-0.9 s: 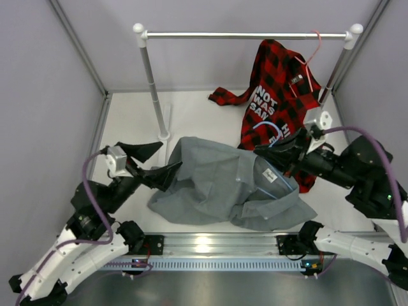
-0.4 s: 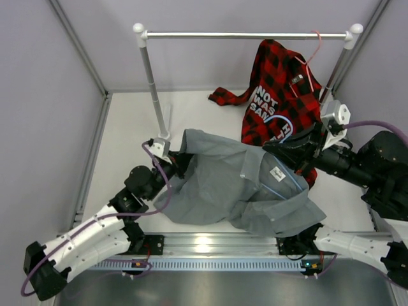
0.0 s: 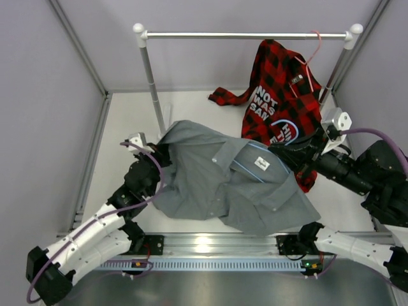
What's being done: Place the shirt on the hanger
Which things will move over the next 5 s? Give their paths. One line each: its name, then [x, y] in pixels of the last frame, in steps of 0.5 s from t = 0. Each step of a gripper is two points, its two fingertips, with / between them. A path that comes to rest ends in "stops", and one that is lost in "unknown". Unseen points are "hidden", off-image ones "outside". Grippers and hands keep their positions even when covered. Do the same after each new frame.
gray button-up shirt: [231, 179] [228, 178] [227, 174] [233, 184] [237, 190] [238, 197] [237, 200] [237, 200] [238, 192] [235, 141] [238, 150]
light blue hanger: [262, 158] [259, 152] [261, 148] [263, 156] [264, 166] [264, 174] [260, 178] [259, 177] [262, 164] [268, 101] [261, 101]
robot's left gripper: [166, 142]/[166, 142] [173, 141]/[173, 141] [148, 143]/[168, 138] [206, 95]/[214, 121] [245, 145]/[234, 167] [247, 166]/[247, 167] [241, 168]/[241, 169] [239, 168]/[239, 169] [233, 133]/[231, 156] [105, 116]/[133, 120] [113, 153]/[140, 150]
robot's right gripper: [270, 145]/[270, 145] [262, 139]/[263, 139] [263, 133]/[263, 133] [264, 141]/[264, 141] [264, 156]/[264, 156] [260, 160]/[260, 160] [280, 184]/[291, 163] [269, 201]/[272, 192] [271, 183]/[271, 182] [278, 117]/[278, 116] [259, 127]/[259, 127]

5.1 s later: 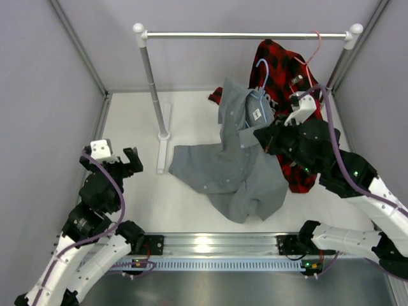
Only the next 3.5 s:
gray button-up shirt: [239, 159] [224, 144] [216, 136] [216, 144] stops
light blue hanger: [258, 108] [239, 83] [222, 70] [217, 83] stops
robot's left gripper: [107, 153]/[135, 148] [104, 154]/[130, 147] [108, 154]/[133, 147] [108, 154]/[133, 147] [111, 158]/[136, 153] [112, 165]/[137, 161] stops
robot's right gripper: [255, 130]/[256, 130] [233, 100]/[234, 100] [210, 86]/[211, 86] [197, 93]/[222, 97] [266, 126]/[293, 124] [301, 156]/[329, 157] [303, 159]/[331, 161] [302, 160]/[331, 161]

